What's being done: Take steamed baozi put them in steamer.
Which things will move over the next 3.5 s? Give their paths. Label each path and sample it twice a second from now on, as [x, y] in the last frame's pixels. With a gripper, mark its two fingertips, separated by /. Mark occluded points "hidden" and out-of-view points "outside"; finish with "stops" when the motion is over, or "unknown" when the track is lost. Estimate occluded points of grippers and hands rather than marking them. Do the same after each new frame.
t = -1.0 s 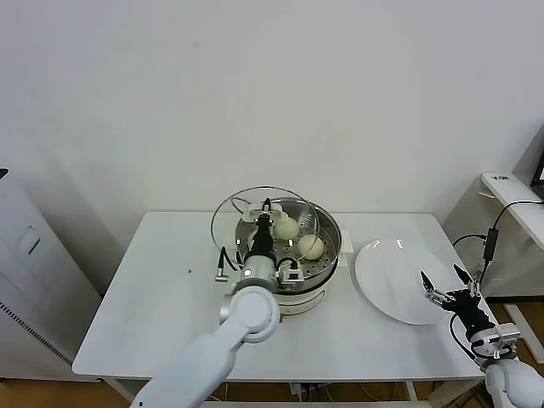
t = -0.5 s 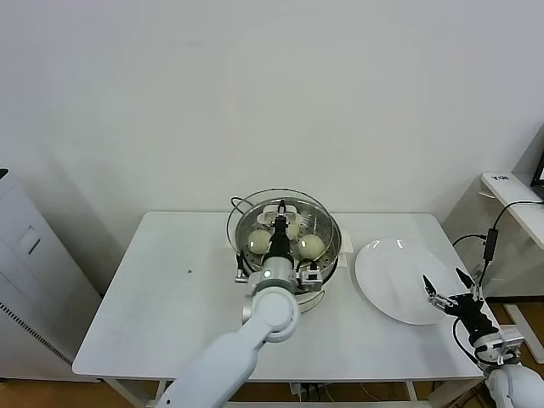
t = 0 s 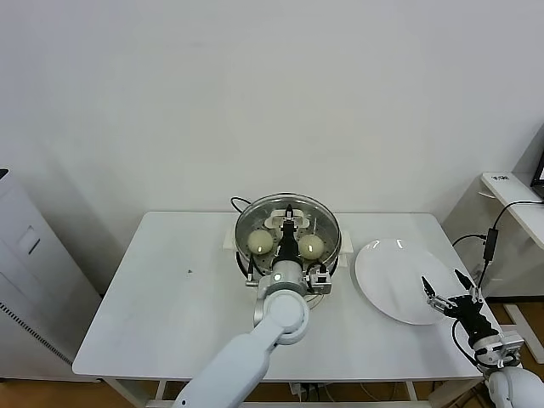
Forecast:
robot's left gripper: [288, 205]/[288, 207] [288, 207]/[288, 209] [289, 210]/[289, 212] [281, 208]/[282, 217] [275, 200]/[294, 226] [204, 197]/[237, 211] [156, 238]/[187, 243] [145, 260]/[177, 264]
robot's right gripper: [456, 271]/[424, 276] [456, 272]/[424, 277] [455, 273]/[423, 278] [456, 272]/[424, 277] [455, 265]/[423, 270] [452, 259]/[421, 262] [447, 261]/[416, 261] [449, 267]/[417, 266]

